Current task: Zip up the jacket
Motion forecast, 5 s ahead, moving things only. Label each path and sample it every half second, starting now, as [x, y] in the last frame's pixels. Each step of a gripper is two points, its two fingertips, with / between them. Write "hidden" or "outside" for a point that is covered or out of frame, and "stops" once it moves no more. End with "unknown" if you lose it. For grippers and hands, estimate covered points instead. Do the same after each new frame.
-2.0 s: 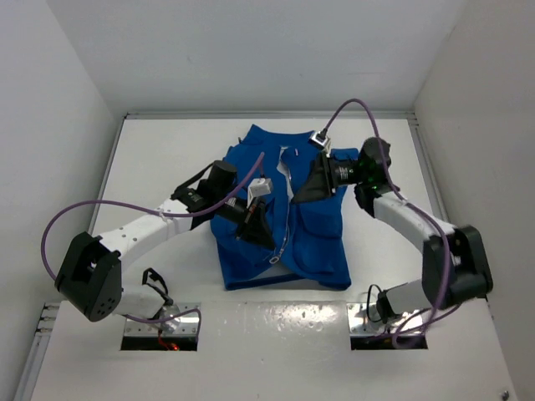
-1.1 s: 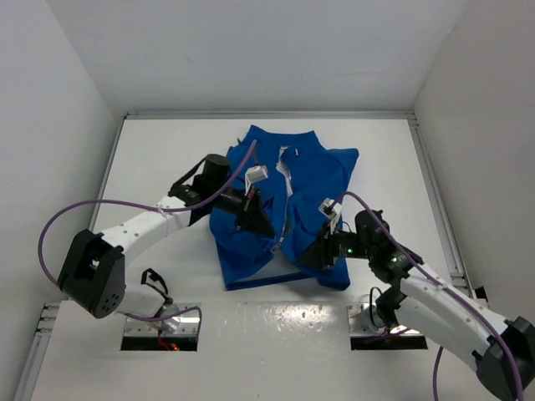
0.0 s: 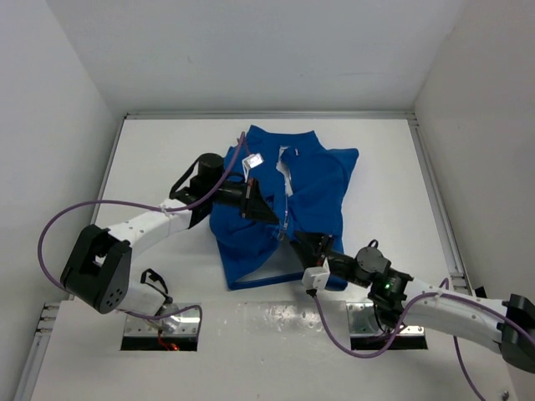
metal ring zipper pull: [282, 235] [283, 235] [283, 234] [283, 234] [284, 232] [285, 229] [283, 230] [277, 244] [271, 258] stops
robot's left gripper: [279, 220]/[279, 220] [279, 220]/[280, 220] [280, 220]/[280, 220] [280, 219]/[280, 219] [281, 220]/[281, 220] [282, 221]/[282, 221] [282, 221]/[282, 221] [276, 231]/[276, 231] [260, 249]/[260, 249] [254, 253]/[254, 253] [260, 253]/[260, 254]
robot's right gripper: [290, 242]/[292, 233] [288, 239]/[293, 228] [285, 245]/[288, 234] [283, 248]/[284, 237] [281, 247]/[283, 237] [279, 239]/[280, 235] [280, 235]/[280, 235] [289, 232]/[295, 214] [319, 202]/[320, 201] [290, 227]/[291, 227] [296, 218]/[297, 218]

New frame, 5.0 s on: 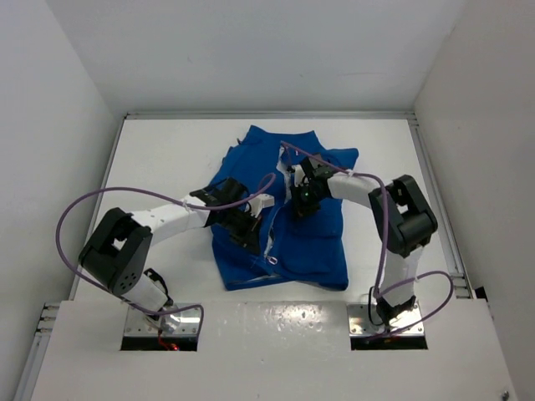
blue jacket: [282, 209] [283, 207] [283, 207] [283, 207] [275, 196] [275, 201] [276, 206] stops
metal ring zipper pull: [271, 260] [276, 257] [278, 258] [277, 257] [278, 246] [281, 251] stops
robot's left gripper: [259, 253]/[259, 253] [264, 256]/[264, 256] [266, 255]/[266, 255] [265, 254]/[265, 254] [268, 250]/[268, 250] [271, 255]/[271, 255] stops
robot's right gripper: [295, 219]/[295, 219] [327, 191]/[328, 191] [294, 212]/[294, 212] [307, 256]/[307, 256] [312, 223]/[313, 223] [315, 230]/[322, 227] [291, 240]/[292, 238] [286, 245]/[287, 245] [287, 252]/[290, 253] [282, 247]/[286, 249] [279, 245]/[280, 246]

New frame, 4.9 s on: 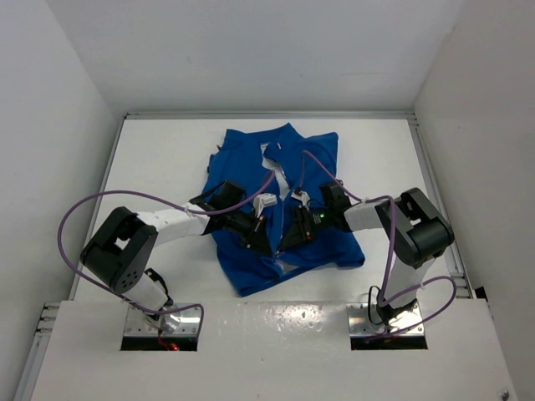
robot's right gripper: [279, 246]/[281, 247] [280, 252]/[281, 253] [282, 255]/[284, 256] [282, 251]/[284, 253] [279, 245]/[280, 247] [280, 247]/[282, 250] [284, 249]/[287, 251] [281, 254]/[283, 255] [283, 258]/[286, 261] [280, 254]/[283, 258] [277, 252]/[280, 258]

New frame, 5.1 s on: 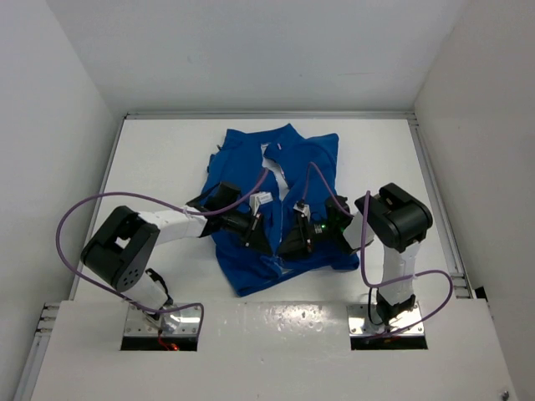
metal ring zipper pull: [279, 260] [279, 258] [278, 255] [277, 254] [278, 253] [283, 255] [279, 265] [276, 271] [276, 268] stops
robot's left gripper: [272, 253]/[272, 253] [269, 247]/[269, 247] [268, 243]/[268, 243] [267, 242]/[267, 242] [265, 244]/[265, 244] [269, 258]/[269, 258] [269, 263]/[269, 263] [267, 265]/[267, 266] [269, 262]/[269, 262] stops
robot's right gripper: [277, 251]/[280, 257] [277, 248]/[278, 255] [277, 252]/[278, 257] [277, 256]/[278, 258] [280, 253]/[280, 254] [286, 250]/[286, 250] [292, 242]/[292, 242] [290, 243]/[292, 244] [286, 260]/[289, 260] [284, 255]/[284, 248] [290, 277]/[291, 261]

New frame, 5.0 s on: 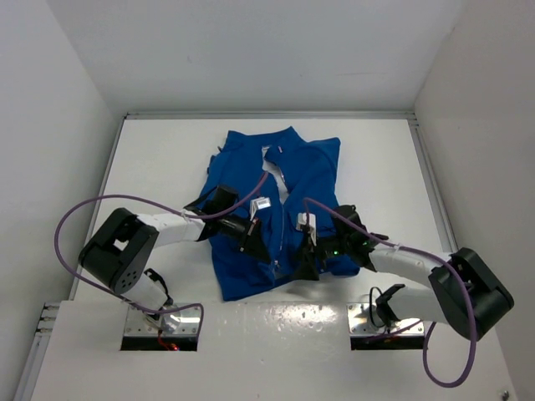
robot's left gripper: [271, 261]/[271, 261] [271, 260]/[271, 260] [272, 259]/[272, 260] [272, 260]/[272, 260] [272, 260]/[272, 260] [270, 261]/[270, 261] [272, 260]/[272, 260] [263, 247]/[268, 254] [259, 244]/[261, 248] [261, 240]/[263, 244] [262, 237]/[264, 242]
robot's right gripper: [290, 276]/[291, 260] [286, 275]/[287, 258] [281, 278]/[281, 261] [278, 272]/[278, 262] [279, 268]/[279, 265] [283, 260]/[283, 258] [283, 254]/[284, 252] [282, 252]/[282, 252] [287, 272]/[287, 264] [286, 271]/[284, 264] [282, 265]/[279, 255]

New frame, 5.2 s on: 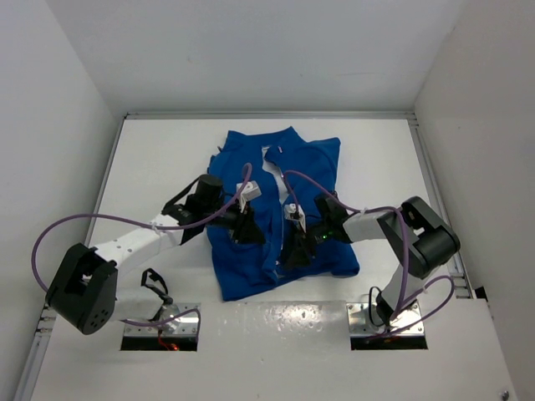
metal ring zipper pull: [278, 264] [278, 264] [278, 265] [278, 265] [277, 263] [276, 261] [276, 260] [275, 257] [275, 251] [278, 232] [282, 214]
robot's left gripper: [263, 235]/[265, 240] [264, 233]/[267, 237] [264, 232]/[267, 237] [264, 233]/[266, 244] [265, 247]/[264, 259] [275, 261]/[273, 273] [270, 256]/[269, 265] [267, 254]/[267, 254] [265, 260]/[265, 260] [265, 267]/[265, 267] [262, 278]/[262, 278]
robot's right gripper: [283, 268]/[280, 258] [280, 271]/[277, 264] [280, 271]/[279, 270] [280, 270]/[280, 269] [280, 265]/[279, 265] [280, 264]/[280, 264] [278, 260]/[278, 260] [278, 259]/[277, 259] [275, 252]/[275, 252] [278, 239]/[279, 238] [288, 195]/[288, 195]

